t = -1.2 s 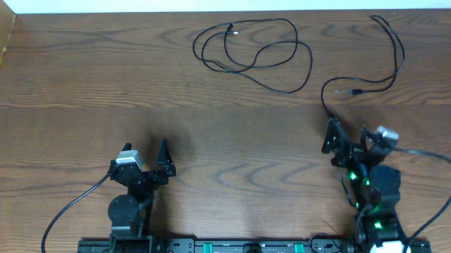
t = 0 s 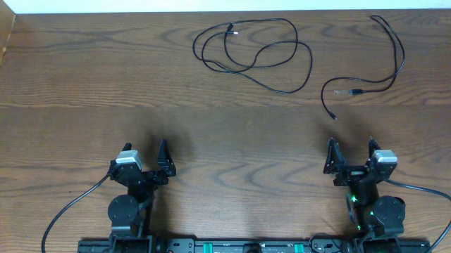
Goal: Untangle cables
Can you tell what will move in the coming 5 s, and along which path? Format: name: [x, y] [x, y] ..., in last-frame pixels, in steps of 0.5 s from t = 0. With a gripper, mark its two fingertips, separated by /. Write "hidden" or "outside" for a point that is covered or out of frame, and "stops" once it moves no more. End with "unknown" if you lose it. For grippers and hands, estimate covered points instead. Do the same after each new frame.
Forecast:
robot's right gripper: [332, 141]/[368, 141] [322, 146]/[360, 137] stops

